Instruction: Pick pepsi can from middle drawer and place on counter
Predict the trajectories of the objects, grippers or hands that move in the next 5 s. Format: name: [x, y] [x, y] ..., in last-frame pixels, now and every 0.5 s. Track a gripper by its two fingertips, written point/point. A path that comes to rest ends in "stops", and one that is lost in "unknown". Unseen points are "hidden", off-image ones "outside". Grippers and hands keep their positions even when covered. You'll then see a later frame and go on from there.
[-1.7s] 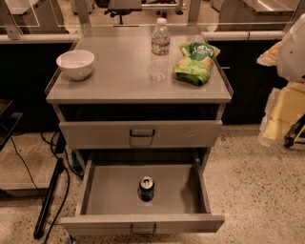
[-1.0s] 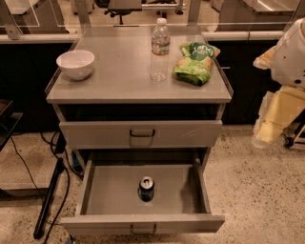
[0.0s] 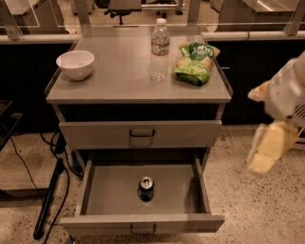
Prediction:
robot gripper: [254, 171]/[249, 96] [236, 186]/[237, 116] [219, 202]/[224, 137] [205, 212]/[213, 151] [196, 212]/[206, 155] [193, 215]/[202, 162] [189, 217]/[199, 166] [185, 213]/[196, 165] [178, 208]/[191, 164] [170, 203]/[184, 164] [162, 199]/[177, 165]

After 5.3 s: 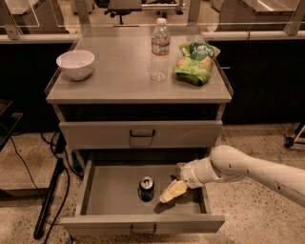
robot gripper: [162, 200]/[178, 165] [157, 198]/[173, 165] [154, 196]/[171, 163] [151, 200]/[168, 169] [147, 202]/[165, 173] [143, 204]/[160, 176] [138, 204]/[155, 177] [136, 204]/[154, 177] [135, 198]/[149, 179] [136, 195]/[146, 182] [137, 195]/[146, 182]

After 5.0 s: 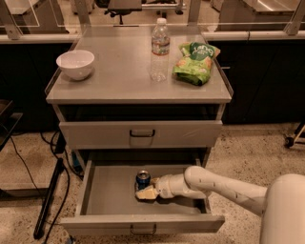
blue Pepsi can: [142, 184] [144, 182] [144, 179] [144, 176] [145, 170] [145, 162] [144, 155] [146, 148] [147, 141] [147, 132] [146, 123]
robot gripper: [137, 195]/[146, 182] [137, 193]/[147, 179] [137, 190]/[147, 177] [136, 187]/[148, 174] [137, 181]/[148, 167] [138, 174]/[149, 160] [137, 167]/[148, 152] [138, 161]/[149, 146] [140, 154]/[151, 139] [139, 146]/[150, 130] [138, 137]/[150, 122]

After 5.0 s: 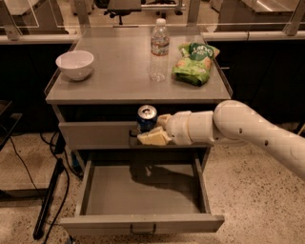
blue Pepsi can: [146, 123] [145, 117] [143, 111] [140, 93] [137, 76] [133, 72] [129, 67] [128, 66] [126, 68] [126, 69] [125, 72]
robot gripper: [138, 137]/[150, 122] [136, 131]/[148, 115] [134, 124]/[147, 108] [131, 109]/[144, 91] [127, 92]/[141, 74] [124, 88]/[137, 70] [121, 81]/[133, 65] [120, 81]/[132, 65] [120, 82]/[131, 67] [119, 83]/[130, 67] [118, 86]/[129, 71]

